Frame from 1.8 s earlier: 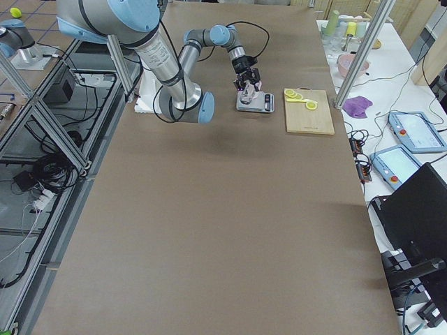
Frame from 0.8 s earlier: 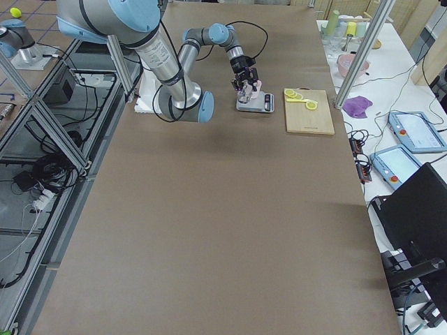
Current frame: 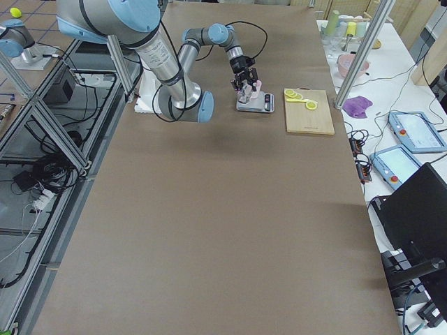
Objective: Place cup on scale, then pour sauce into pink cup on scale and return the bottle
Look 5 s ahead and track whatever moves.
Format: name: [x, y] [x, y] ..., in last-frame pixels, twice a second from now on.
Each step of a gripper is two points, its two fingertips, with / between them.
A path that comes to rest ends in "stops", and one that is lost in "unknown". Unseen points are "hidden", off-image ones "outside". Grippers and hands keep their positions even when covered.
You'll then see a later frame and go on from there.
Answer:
black robot gripper: [239, 90]/[255, 89] [239, 90]/[255, 88] [239, 90]/[255, 88] [239, 89]/[254, 87] [238, 87]/[252, 85] [237, 85]/[249, 83] [239, 85]/[250, 84] [242, 86]/[254, 87] [245, 88]/[257, 90] [246, 90]/[259, 92] [248, 93]/[260, 95]

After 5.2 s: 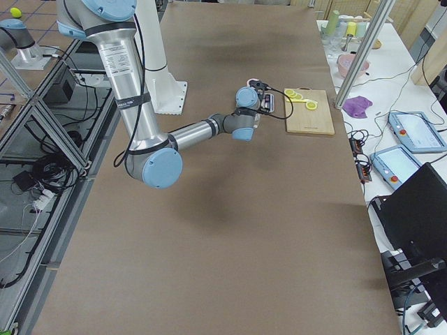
black robot gripper: [249, 94]/[261, 96] [251, 93]/[263, 95] [253, 95]/[265, 97] [254, 97]/[266, 99] [255, 98]/[267, 100] [255, 101]/[267, 103] [254, 107]/[267, 109] [254, 113]/[267, 115] stops

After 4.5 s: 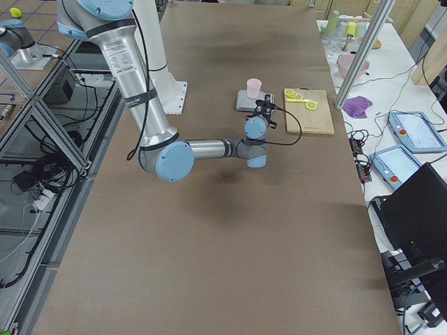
black robot gripper: [255, 114]/[267, 117] [255, 115]/[267, 117] [254, 116]/[267, 118] [254, 117]/[267, 119] [254, 118]/[266, 120] [254, 118]/[266, 121] [253, 119]/[266, 121] [253, 120]/[267, 122] [251, 121]/[267, 123] [250, 122]/[266, 126] [248, 125]/[265, 128]

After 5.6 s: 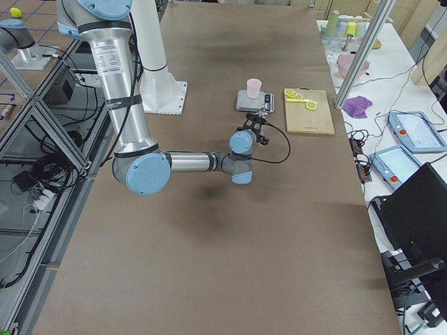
black robot gripper: [247, 127]/[263, 131] [261, 155]/[272, 158] [275, 182]/[281, 184] [284, 206]/[288, 209] [279, 218]/[283, 221] [269, 226]/[274, 228] [258, 234]/[265, 235] [253, 242]/[260, 243] [253, 243]/[260, 244] [253, 239]/[260, 240] [253, 238]/[260, 239]

